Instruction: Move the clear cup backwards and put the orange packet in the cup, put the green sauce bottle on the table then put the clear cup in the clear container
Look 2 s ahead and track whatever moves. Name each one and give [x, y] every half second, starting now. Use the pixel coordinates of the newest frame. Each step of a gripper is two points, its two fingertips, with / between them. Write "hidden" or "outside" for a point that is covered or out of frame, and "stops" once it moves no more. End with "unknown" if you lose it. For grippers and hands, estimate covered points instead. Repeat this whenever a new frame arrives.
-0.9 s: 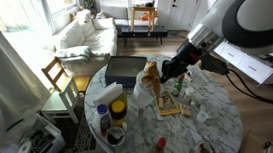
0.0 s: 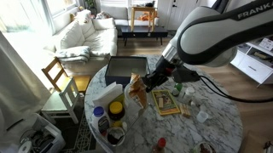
clear plastic cup: [134, 101] [133, 104] [133, 107] stops
orange snack packet: [137, 91] [135, 94] [135, 97] [135, 98] [134, 100]
gripper: [148, 91]/[147, 91] [145, 93]/[144, 93] [145, 94]/[142, 95] [148, 88]/[137, 90] [149, 77]/[138, 78]

